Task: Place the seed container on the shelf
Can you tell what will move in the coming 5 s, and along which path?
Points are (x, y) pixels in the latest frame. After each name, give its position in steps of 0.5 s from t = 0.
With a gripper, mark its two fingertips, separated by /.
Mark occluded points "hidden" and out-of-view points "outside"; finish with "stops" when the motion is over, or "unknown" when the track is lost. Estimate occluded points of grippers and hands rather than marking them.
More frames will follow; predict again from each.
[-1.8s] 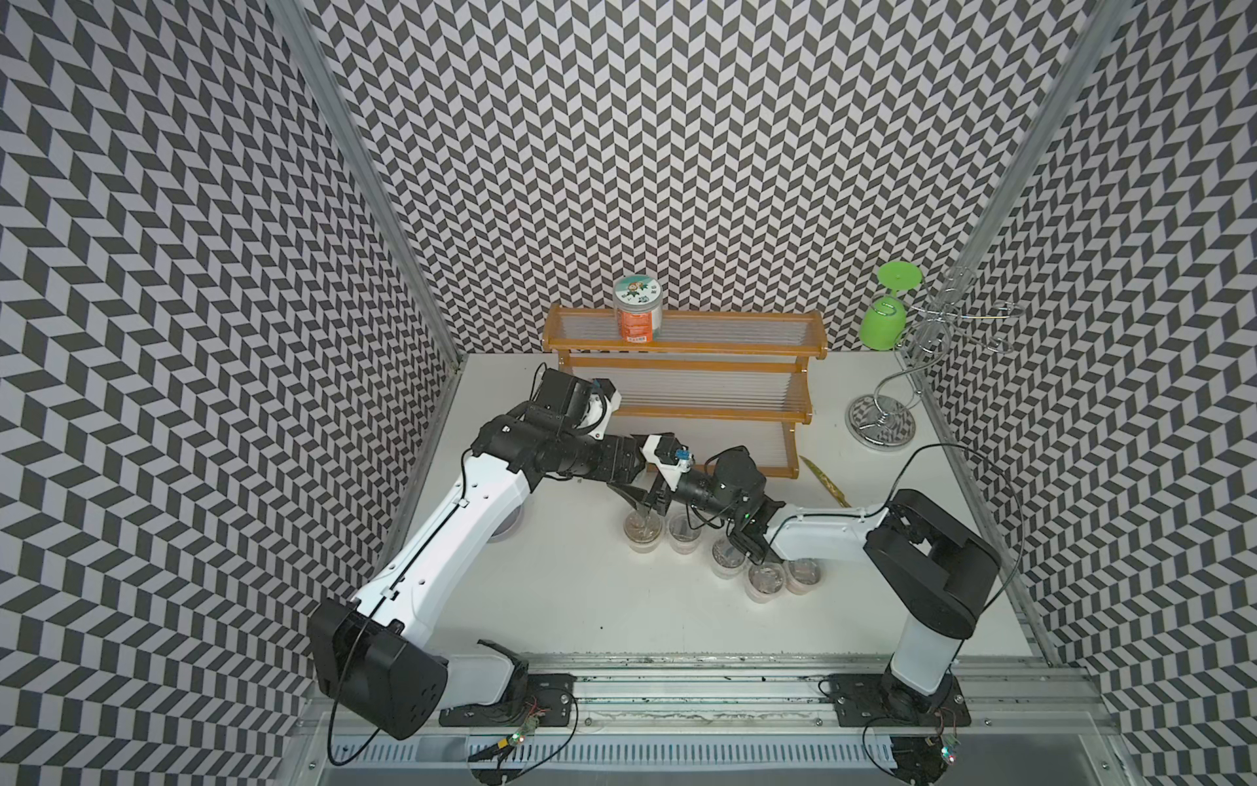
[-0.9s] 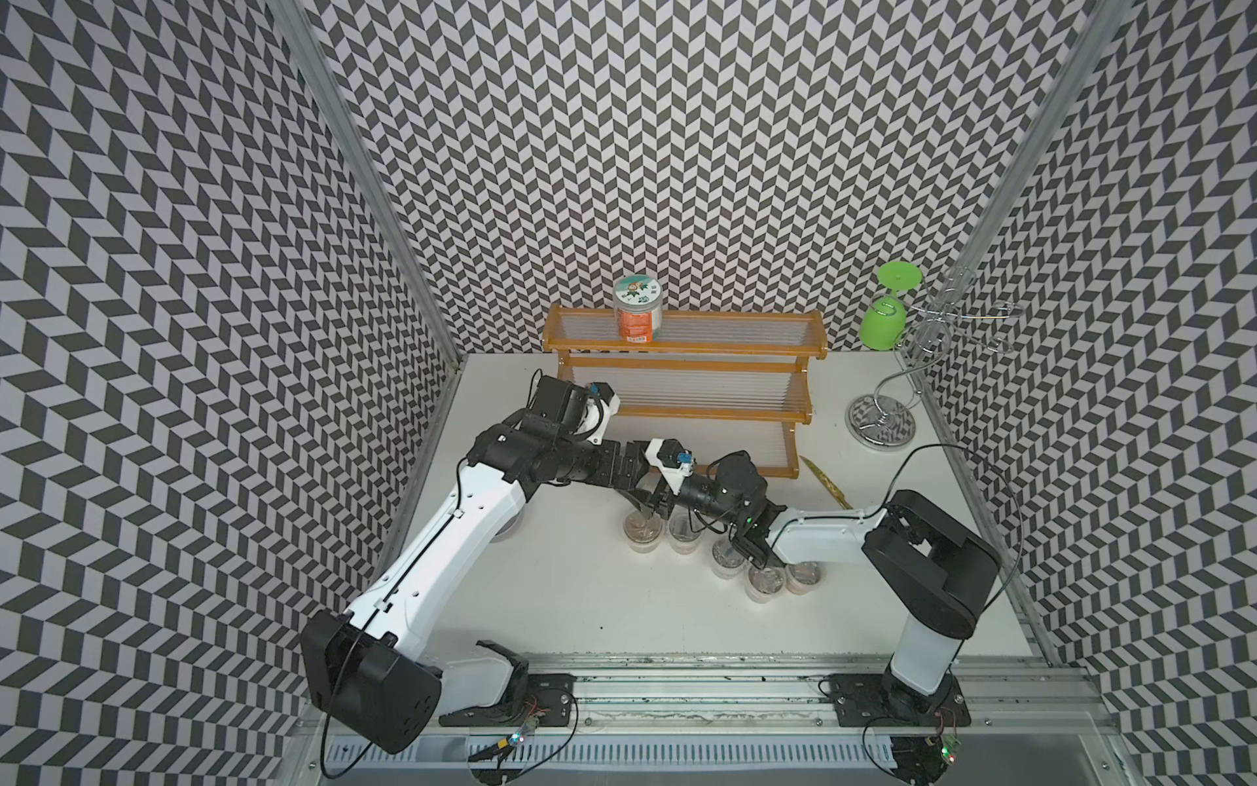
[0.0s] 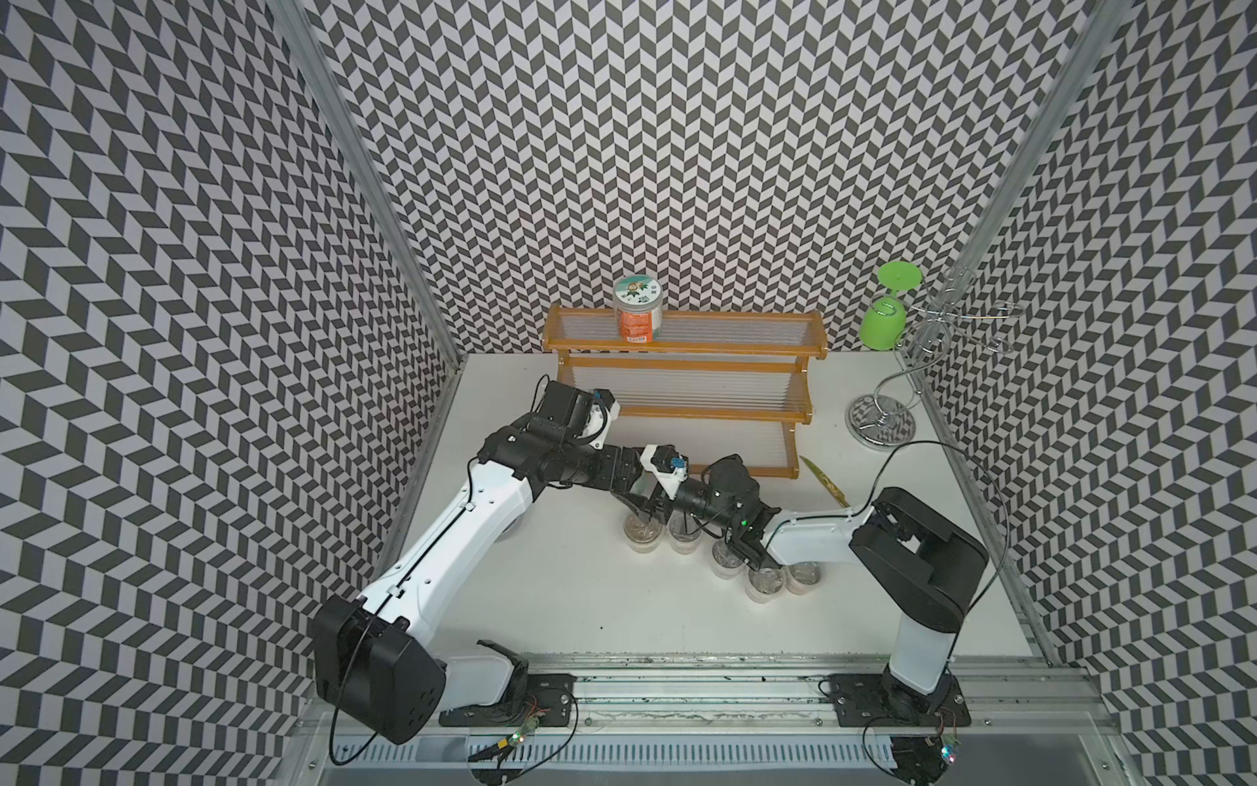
seed container with green label: (640, 485) (611, 510) (599, 517) (595, 519) (590, 521) (587, 521) (587, 521) (587, 521) (592, 519) (587, 557) (574, 616)
robot's left gripper: (600, 465)/(640, 472) (574, 494)/(619, 498) (568, 500)/(608, 504) (563, 503)/(602, 506) (566, 516)/(606, 515) (562, 510)/(611, 510) (555, 502)/(598, 500) (559, 509)/(597, 507) (568, 508)/(604, 507) (573, 529)/(606, 527) (557, 522)/(607, 508)
robot's right gripper: (611, 490)/(631, 452) (583, 515)/(601, 474) (575, 526)/(593, 482) (607, 538)/(630, 488) (667, 529)/(700, 478) (680, 530)/(716, 483) (676, 534)/(711, 487) (676, 535)/(710, 487) (673, 534)/(707, 485) (671, 531)/(705, 482) (660, 557)/(682, 504)

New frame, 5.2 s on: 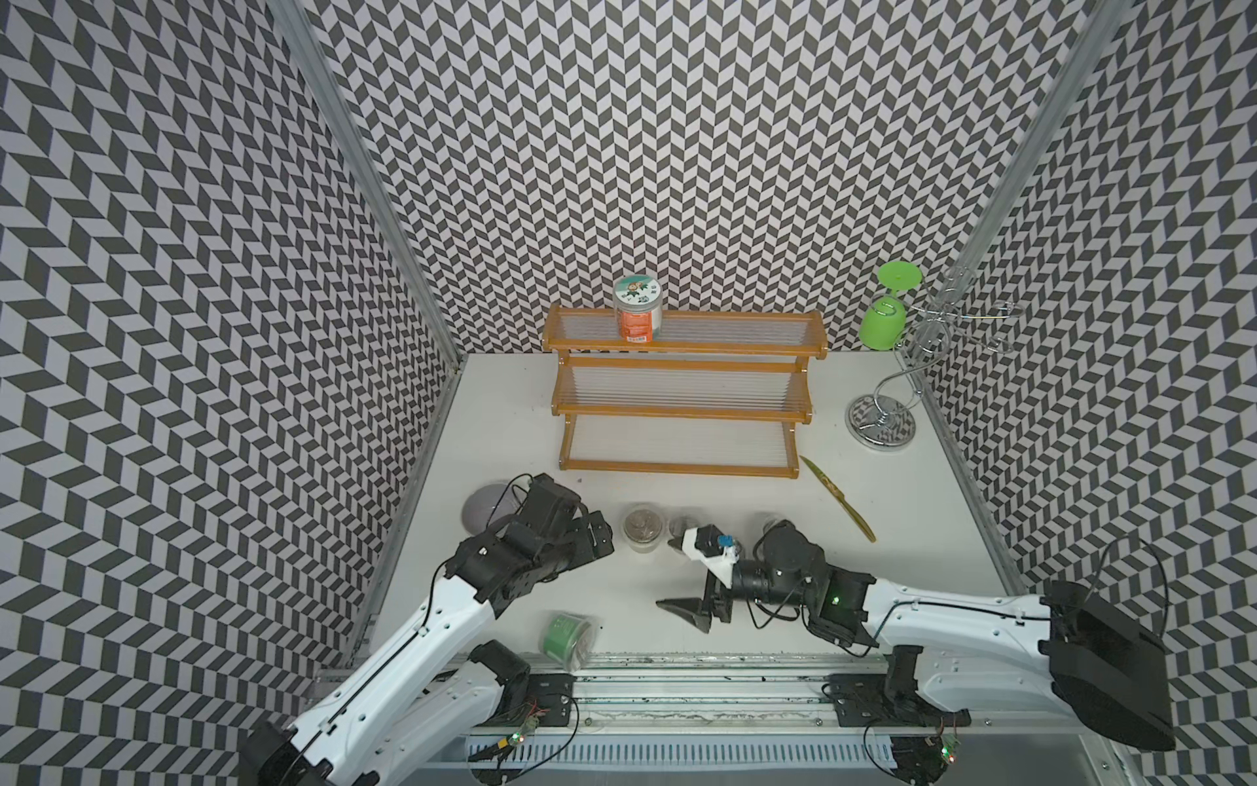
seed container with green label: (570, 637) (564, 648) (560, 648) (570, 645) (587, 641) (597, 634) (648, 520) (680, 469) (686, 465) (685, 468) (680, 474)
robot's left gripper: (560, 550)/(608, 530) (533, 592)/(576, 555) (532, 628)/(570, 581) (542, 628)/(579, 584) (565, 616)/(600, 579) (548, 600)/(586, 560) (528, 479)/(577, 459) (611, 465)/(646, 513) (655, 463)/(679, 521) (666, 449)/(692, 501) (672, 451)/(695, 496)
robot's right gripper: (657, 603)/(669, 547) (628, 682)/(628, 616) (578, 681)/(581, 618) (575, 672)/(577, 612) (572, 669)/(573, 615) (582, 667)/(583, 626) (622, 530)/(632, 501) (667, 467)/(672, 468) (672, 459)/(671, 468) (669, 464)/(666, 475) (663, 471)/(661, 482)

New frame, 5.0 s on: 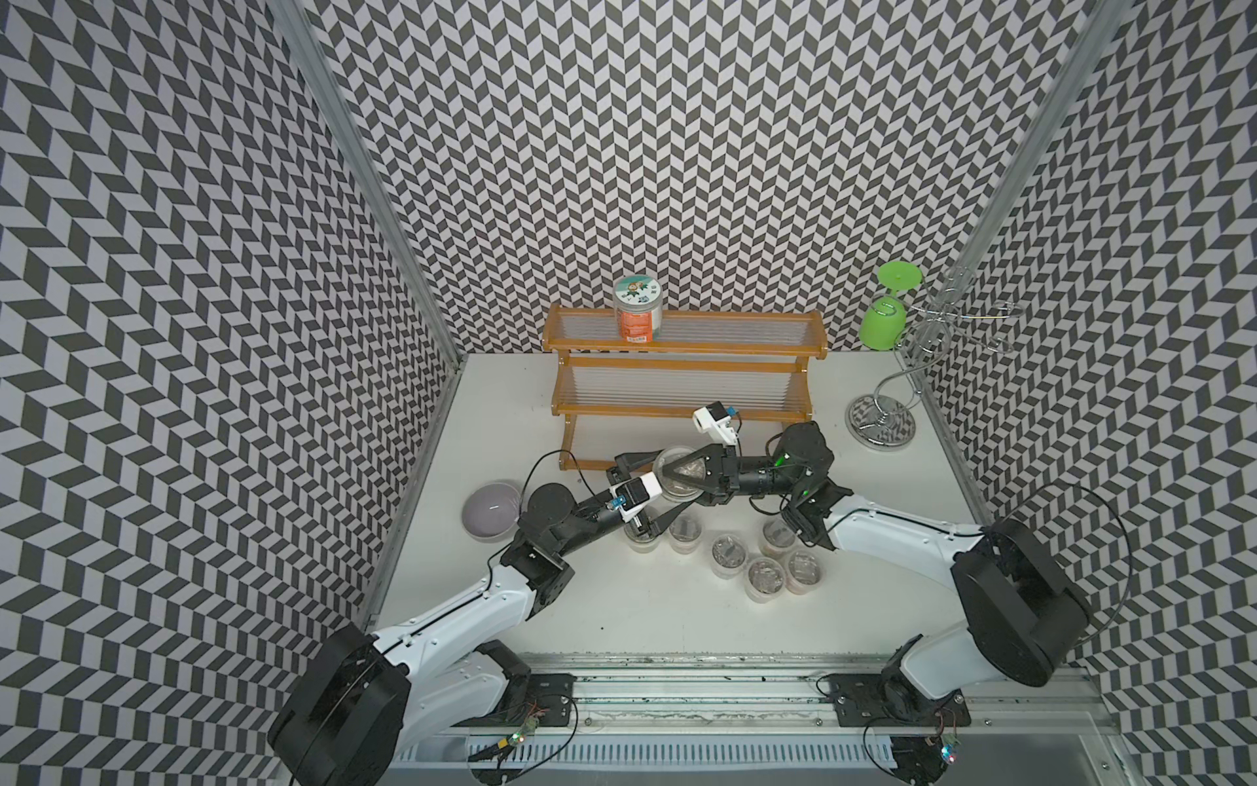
seed container with green label: (680, 474) (680, 472) (658, 465) (638, 446) (616, 404) (615, 399) (617, 393) (621, 382) stops
robot's left gripper: (672, 451)/(695, 496) (674, 453)/(695, 494) (652, 449)/(678, 484) (625, 432)/(656, 458) (598, 390)/(634, 405) (597, 392)/(632, 401) (598, 383)/(634, 391) (603, 371)/(639, 378) (600, 370)/(638, 378) (592, 382)/(637, 391) (574, 414)/(621, 425)
robot's right gripper: (663, 471)/(661, 482) (662, 469)/(660, 481) (672, 452)/(677, 465) (683, 447)/(696, 456) (692, 446)/(712, 449) (702, 444)/(725, 442) stops

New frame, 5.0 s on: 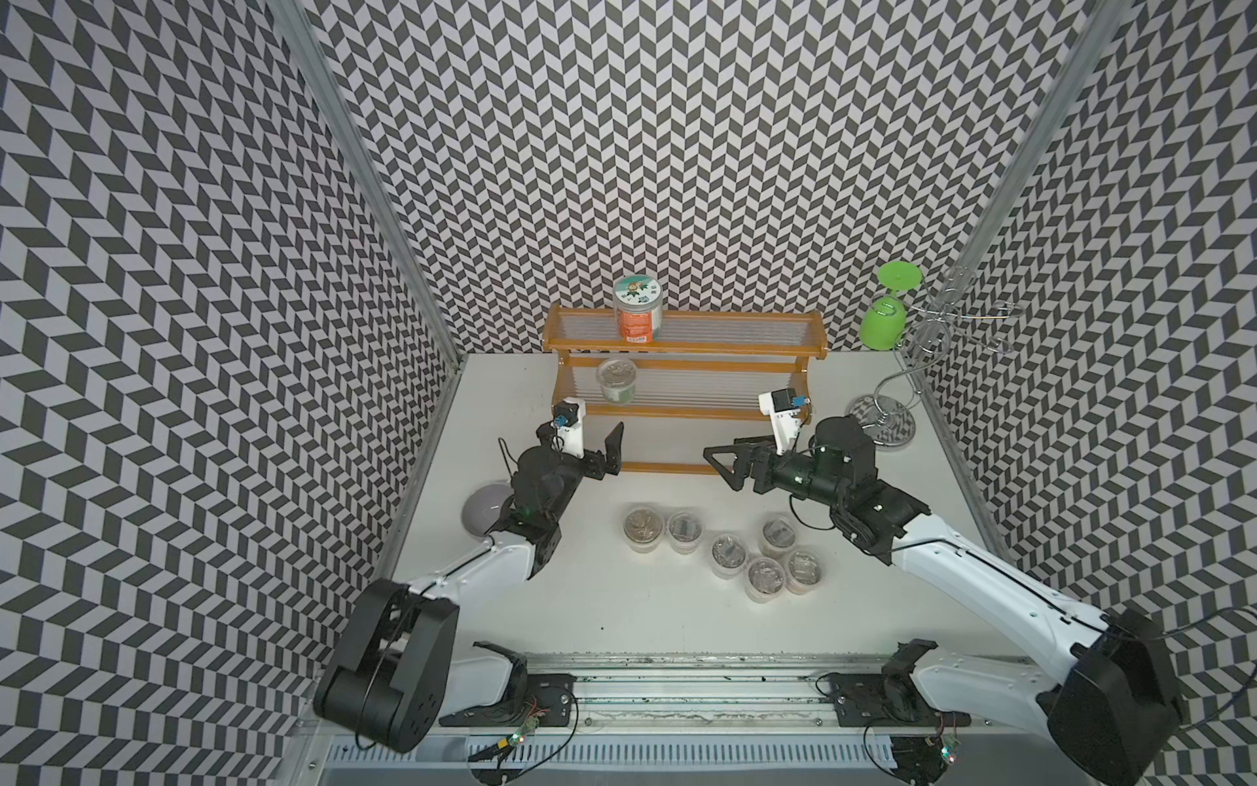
clear container of tan seeds: (642, 529) (642, 529) (642, 529) (642, 529) (640, 525) (640, 525) (645, 510) (655, 499) stops
robot's left gripper: (574, 414)/(621, 425) (568, 487)/(609, 478) (562, 511)/(601, 498) (558, 510)/(598, 497) (556, 511)/(596, 497) (556, 513)/(596, 499) (570, 512)/(606, 499) (615, 513)/(632, 497) (635, 510)/(651, 488) stops
robot's right gripper: (705, 452)/(734, 443) (663, 530)/(694, 497) (637, 544)/(665, 501) (625, 546)/(649, 502) (627, 545)/(646, 507) (626, 546)/(645, 509) (633, 520)/(655, 484) stops

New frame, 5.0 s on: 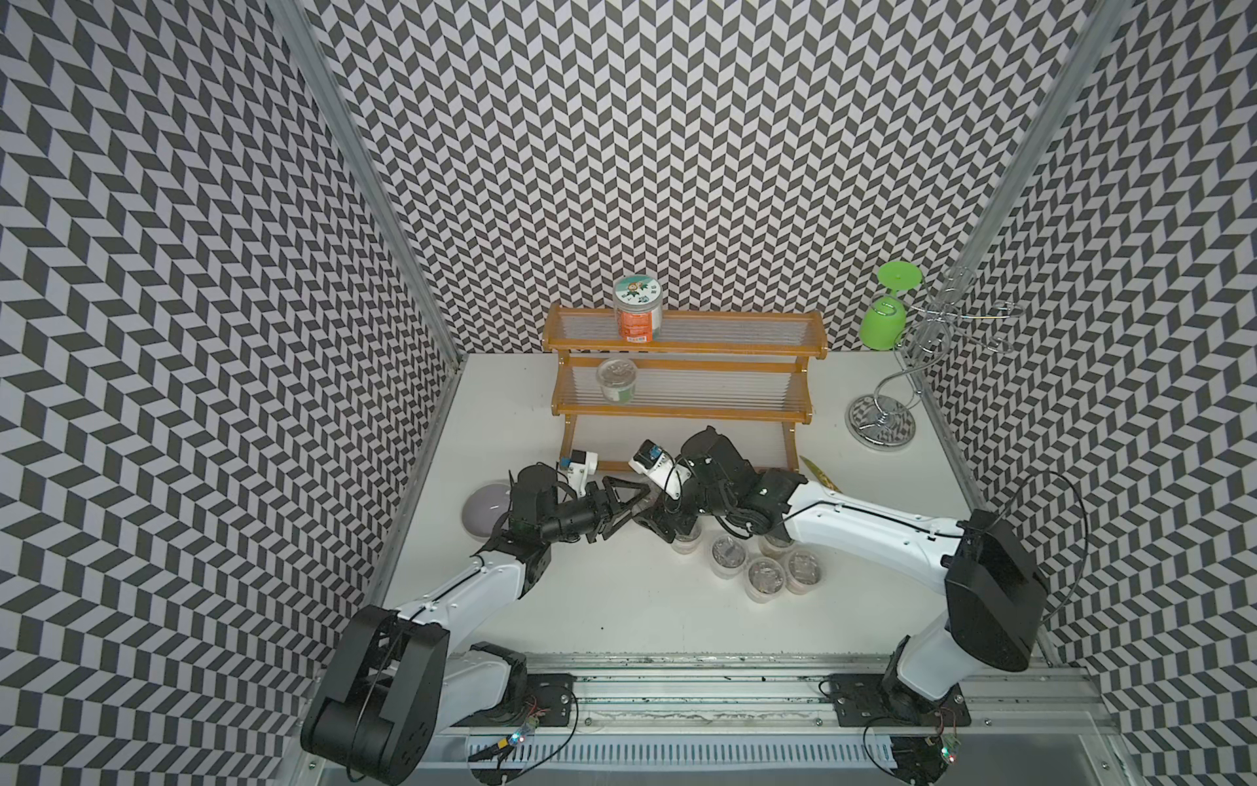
clear container of tan seeds: (652, 501) (638, 483) (643, 478) (646, 474) (648, 477) (661, 460) (679, 436) (691, 409) (689, 394) (697, 385) (711, 379)
robot's left gripper: (639, 507)/(649, 490) (627, 494)/(631, 475) (630, 481)/(630, 465) (636, 485)/(637, 467) (637, 485)/(639, 464) (636, 481)/(639, 457) (599, 468)/(614, 444) stops
robot's right gripper: (634, 519)/(657, 479) (660, 511)/(692, 467) (653, 507)/(678, 458) (633, 507)/(653, 457) (634, 502)/(650, 460) (636, 491)/(656, 453) (662, 450)/(689, 423) (673, 414)/(703, 392) (671, 394)/(701, 375) (682, 386)/(714, 369) (694, 379)/(727, 365)

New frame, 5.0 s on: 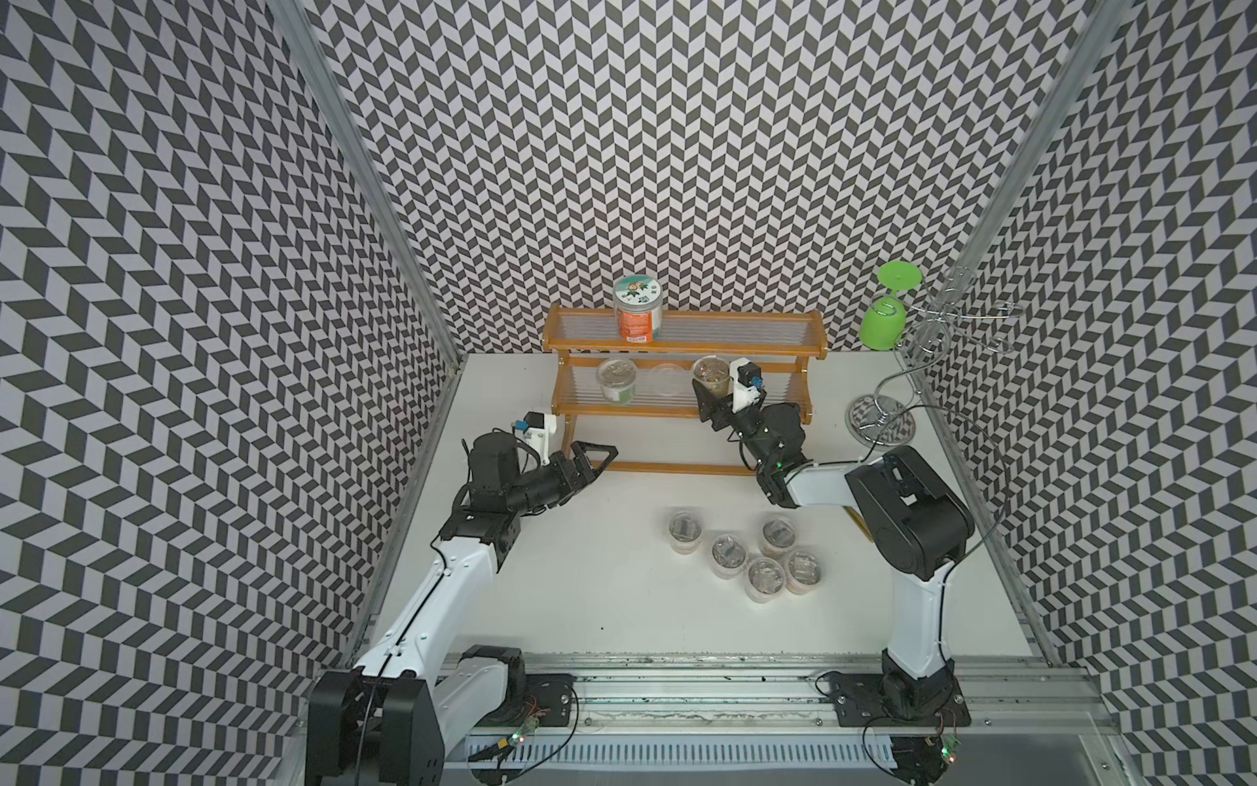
robot's left gripper: (593, 470)/(616, 451) (594, 470)/(617, 452) (606, 465)/(632, 457) (631, 479)/(662, 483) (618, 533)/(652, 531) (604, 527)/(640, 523) (600, 523)/(637, 519) (591, 520)/(629, 514) (577, 517)/(614, 506) stops
robot's right gripper: (694, 379)/(727, 365) (696, 391)/(738, 374) (717, 415)/(756, 395) (726, 453)/(760, 434) (691, 536)/(720, 507) (683, 550)/(713, 514) (672, 548)/(700, 513) (666, 541)/(693, 509) (660, 533)/(687, 501) (669, 543)/(692, 514) (655, 523)/(679, 496)

